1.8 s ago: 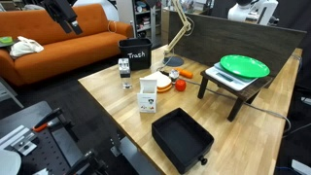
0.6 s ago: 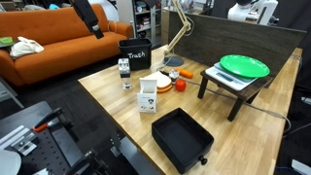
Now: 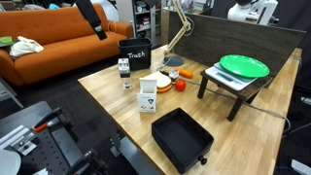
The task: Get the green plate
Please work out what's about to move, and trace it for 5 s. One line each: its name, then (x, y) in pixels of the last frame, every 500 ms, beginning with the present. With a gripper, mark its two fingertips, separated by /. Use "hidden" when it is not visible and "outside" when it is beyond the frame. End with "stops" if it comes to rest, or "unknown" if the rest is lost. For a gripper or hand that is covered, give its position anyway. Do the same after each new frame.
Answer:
black robot gripper: (101, 38)/(104, 39) (125, 22)/(134, 23) (138, 22)/(149, 22) (139, 23)/(150, 22) (156, 13)/(171, 15) (177, 16)/(197, 20) (192, 19)/(217, 25) (194, 25)/(218, 31) (200, 41)/(222, 47) (204, 46)/(226, 52) (208, 50)/(229, 56)

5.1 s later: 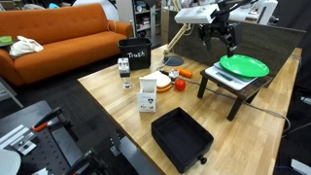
green plate: (244, 66) (244, 66) (247, 66) (254, 69) (254, 74) stops
black robot gripper: (209, 51)/(230, 57) (209, 60)/(227, 67) (218, 67)/(227, 70) (221, 68)/(223, 69) (219, 68)/(221, 69) (218, 68)/(220, 69) (216, 68)/(218, 69) (214, 70)/(216, 71) stops

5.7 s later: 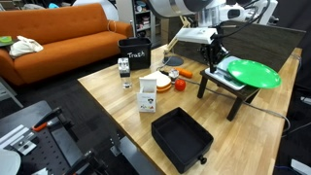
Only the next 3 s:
black robot gripper: (211, 72)/(213, 73) (213, 70)/(215, 71) (214, 68)/(216, 68) (216, 65)/(218, 65) (215, 56)/(222, 58) (208, 54)/(226, 58) (205, 53)/(228, 58)

